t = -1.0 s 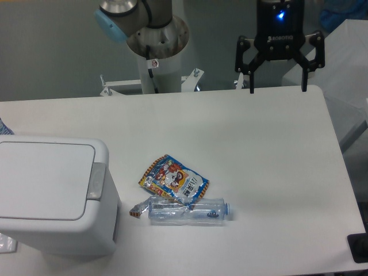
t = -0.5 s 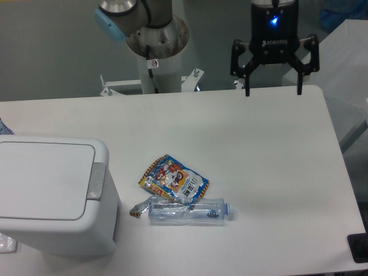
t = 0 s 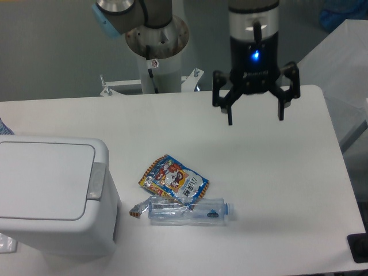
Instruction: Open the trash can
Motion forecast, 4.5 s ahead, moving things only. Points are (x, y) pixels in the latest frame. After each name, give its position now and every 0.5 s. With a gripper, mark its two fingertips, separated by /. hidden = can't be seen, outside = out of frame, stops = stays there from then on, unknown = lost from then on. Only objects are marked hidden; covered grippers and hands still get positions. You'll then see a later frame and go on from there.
white trash can lid: (44, 181) (44, 181) (44, 181) (44, 181) (44, 181) (44, 181) (44, 180) (39, 176) (6, 163) (3, 161)
gripper: (274, 136)/(228, 139) (249, 155)/(204, 163) (209, 178)/(166, 189) (180, 183)/(136, 193) (157, 187)/(112, 195) (150, 188)/(105, 196) (147, 189)/(102, 198) (146, 191)/(102, 200) (146, 191)/(101, 200) (196, 185)/(151, 194)

